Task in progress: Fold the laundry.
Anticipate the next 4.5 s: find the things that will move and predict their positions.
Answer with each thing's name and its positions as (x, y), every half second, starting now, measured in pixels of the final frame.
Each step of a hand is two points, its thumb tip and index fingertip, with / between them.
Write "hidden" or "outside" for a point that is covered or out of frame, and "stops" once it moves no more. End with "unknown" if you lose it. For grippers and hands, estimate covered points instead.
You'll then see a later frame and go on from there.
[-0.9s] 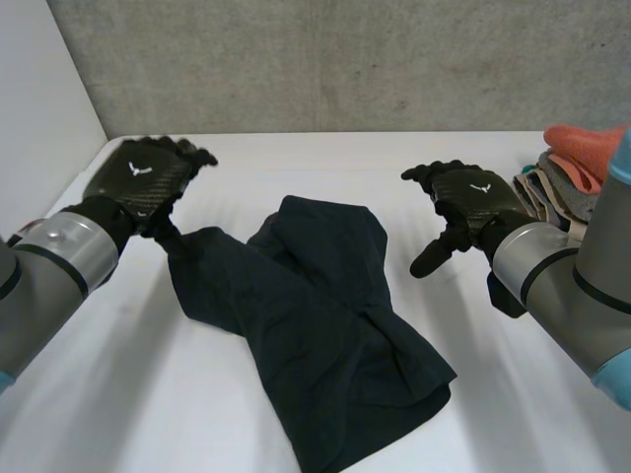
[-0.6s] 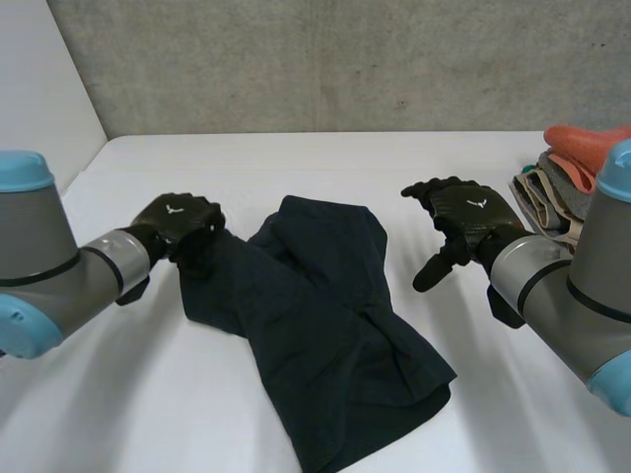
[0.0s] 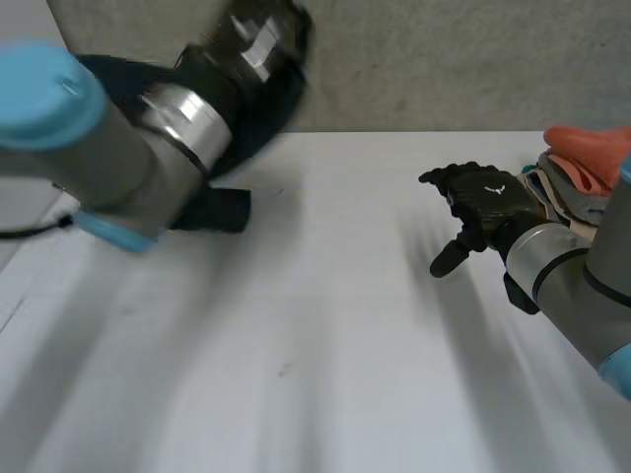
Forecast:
dark shorts: (192, 138) (288, 270) (288, 270) (285, 266) (271, 87) (299, 219) (300, 234) (300, 248) (303, 248) (306, 242)
left robot hand: (294, 67)/(307, 28) (308, 268)/(357, 176) (205, 309)/(235, 232) (245, 282)/(268, 241) outside (177, 61)/(183, 28) (185, 190)/(201, 143) (192, 319)/(220, 258) (202, 338)/(227, 285) (209, 305)/(227, 266)
right robot hand: (435, 273)/(420, 179) (431, 276)/(402, 183) (414, 336)/(365, 264) (400, 311)/(365, 268) outside (414, 89)/(402, 51) (422, 188)/(398, 145) (431, 288)/(394, 238) (427, 311)/(392, 264) (420, 294)/(391, 252)

